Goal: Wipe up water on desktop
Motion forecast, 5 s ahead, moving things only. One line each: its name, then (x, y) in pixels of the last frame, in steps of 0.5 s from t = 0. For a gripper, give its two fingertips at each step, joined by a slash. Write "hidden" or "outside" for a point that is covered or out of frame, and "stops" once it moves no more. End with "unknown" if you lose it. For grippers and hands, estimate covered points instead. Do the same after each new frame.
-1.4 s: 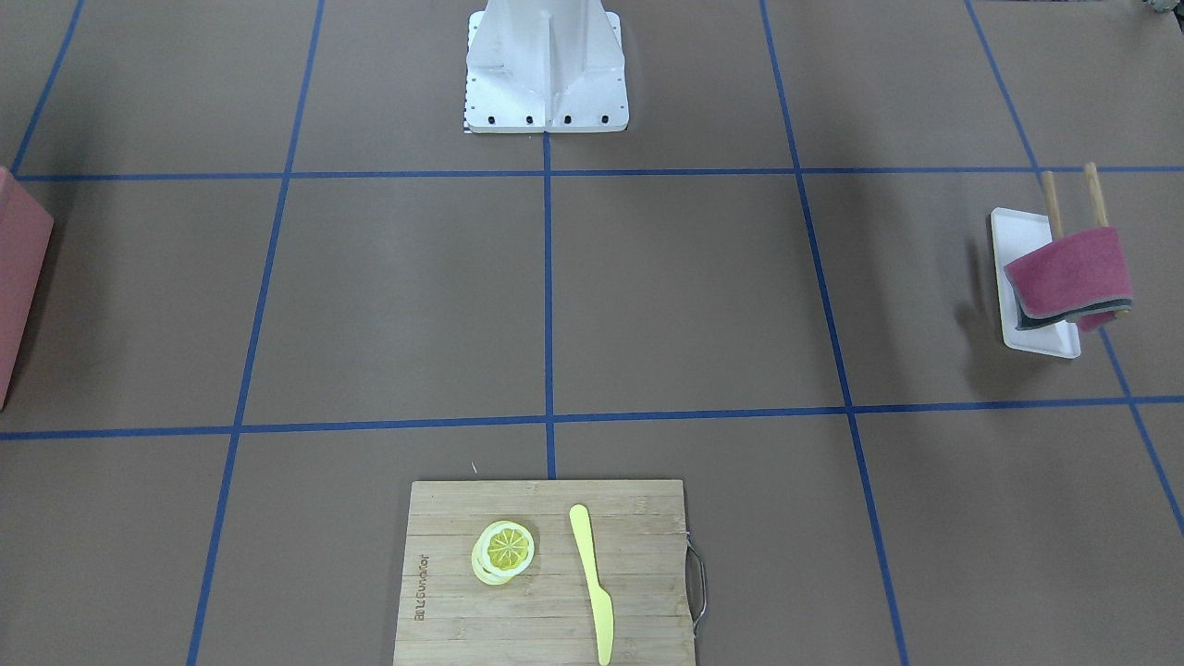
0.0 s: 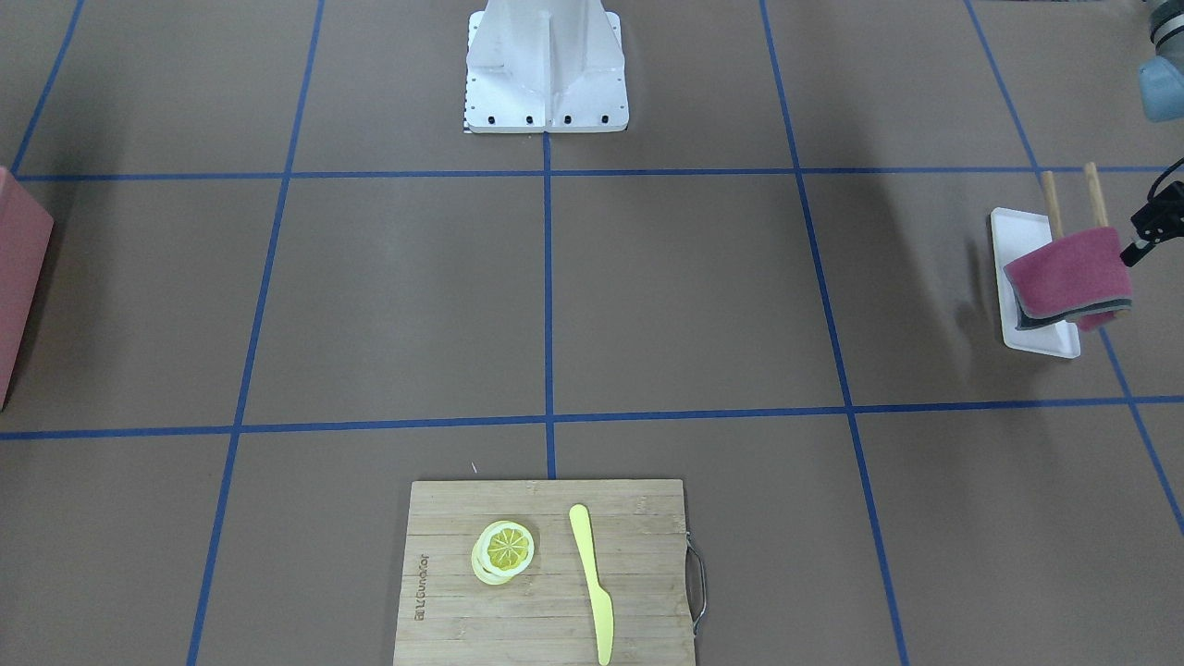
pink cloth with grey edge: (1071, 279) (1070, 279) (1069, 279) (1088, 287) (1113, 296) (1122, 308) (1073, 323) (935, 328) (785, 316) (660, 293) (581, 259)
robot's left gripper: outside/(1124, 266) (1136, 285)/(1099, 273) (1118, 283)/(1108, 279) (1110, 276)/(1109, 275) (1154, 272)/(1152, 272) outside/(1182, 293) (1122, 307)/(1121, 307) (980, 315)/(979, 315) (817, 305)/(816, 305) (671, 282)/(669, 283) (597, 246)/(595, 246)
robot's right gripper: outside outside outside outside outside outside outside (93, 230)/(12, 286) (286, 246)/(214, 299) (436, 238)/(371, 285) (506, 215)/(446, 256)

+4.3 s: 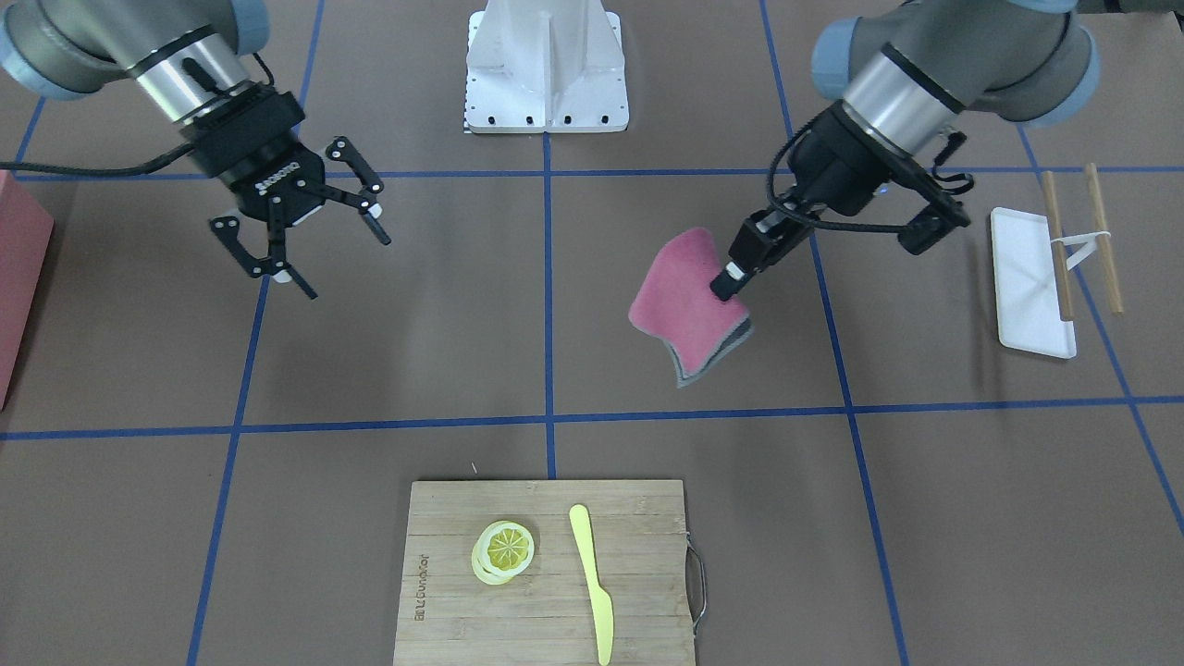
pink cloth with grey edge: (690, 305) (611, 272) (550, 237) (529, 207) (526, 209) (527, 215) (529, 223) (518, 237) (479, 266) (437, 295) (363, 322)
robot's left gripper: (720, 294)/(719, 295) (617, 259)/(616, 259) (571, 223)/(569, 223) (550, 190)/(548, 190) (553, 190)/(551, 190) (557, 193)/(555, 194) (558, 194)/(556, 194) (601, 207)/(575, 206) (737, 263)/(682, 254) (945, 329)/(873, 312) outside/(1121, 325)
robot's right gripper: (384, 246)/(316, 295) (490, 221)/(430, 264) (517, 213)/(458, 251) (521, 217)/(462, 253) (512, 230)/(472, 254) (503, 239)/(483, 252) (490, 248)/(486, 250) (483, 251)/(481, 252) (465, 264)/(463, 265) (404, 293)/(402, 294) (319, 325)/(316, 326)

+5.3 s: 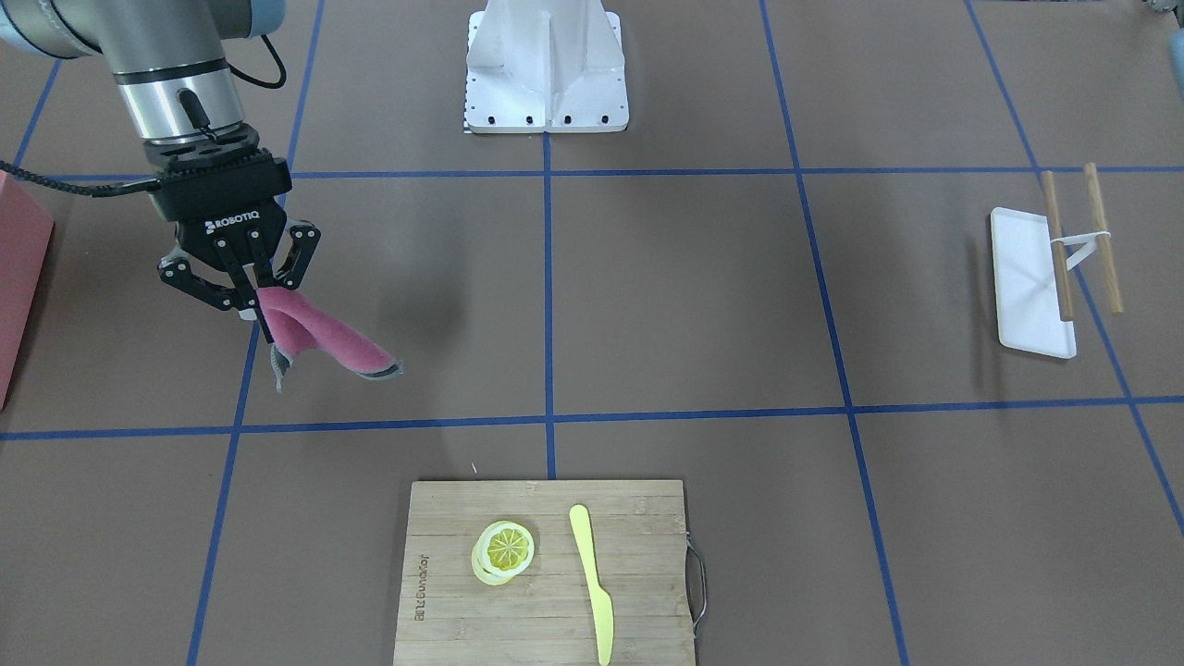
pink cloth with grey edge: (322, 337) (246, 336) (213, 340) (268, 355) (323, 369) (378, 365) (433, 357) (481, 350) (400, 351) (318, 353) (346, 348)
robot's right gripper: (276, 338)/(273, 339) (179, 331)/(176, 332) (157, 318)/(154, 318) (193, 319)/(190, 320) (320, 345)/(318, 345) (482, 325)/(480, 325) (558, 324)/(556, 324) (423, 328)/(421, 328) (232, 323)/(229, 323) (171, 321)/(169, 321) (380, 307)/(378, 307)

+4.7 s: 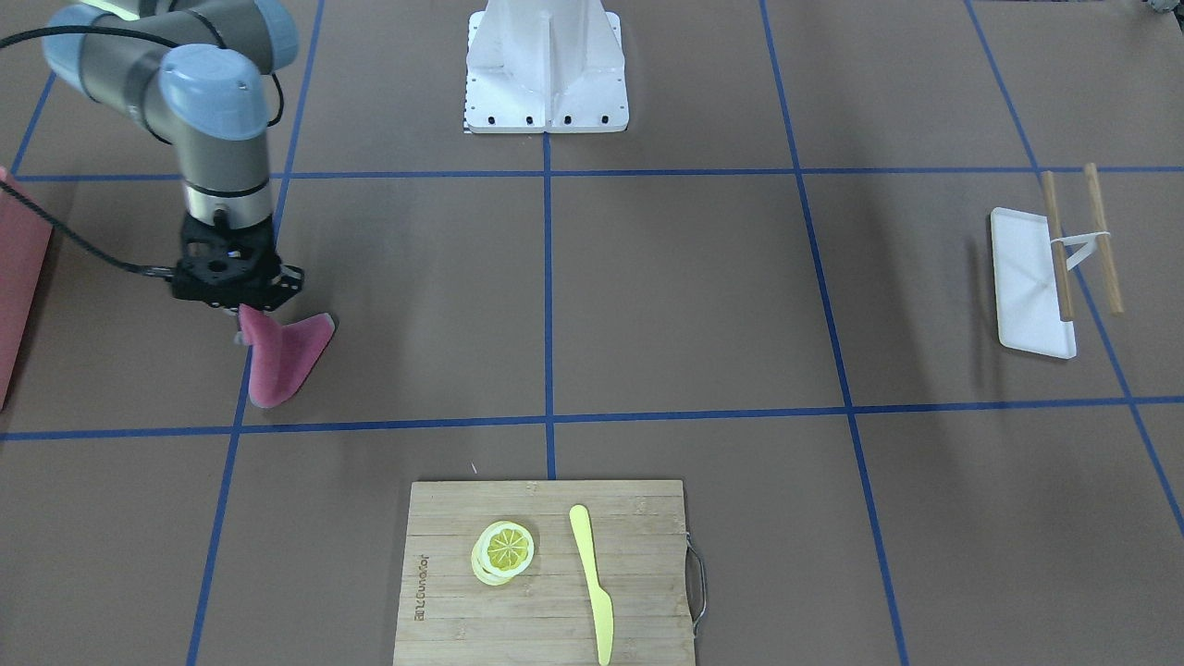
pink cloth with grey edge: (281, 353) (400, 343) (519, 333) (475, 317) (343, 315) (217, 308) (109, 291) (7, 274) hidden hidden hidden
robot's right gripper: (255, 325)/(253, 325) (467, 291)/(465, 291) (569, 297)/(567, 297) (440, 293)/(438, 293) (268, 296)/(266, 295) (148, 302)/(145, 302) (90, 261)/(88, 262) outside outside outside outside

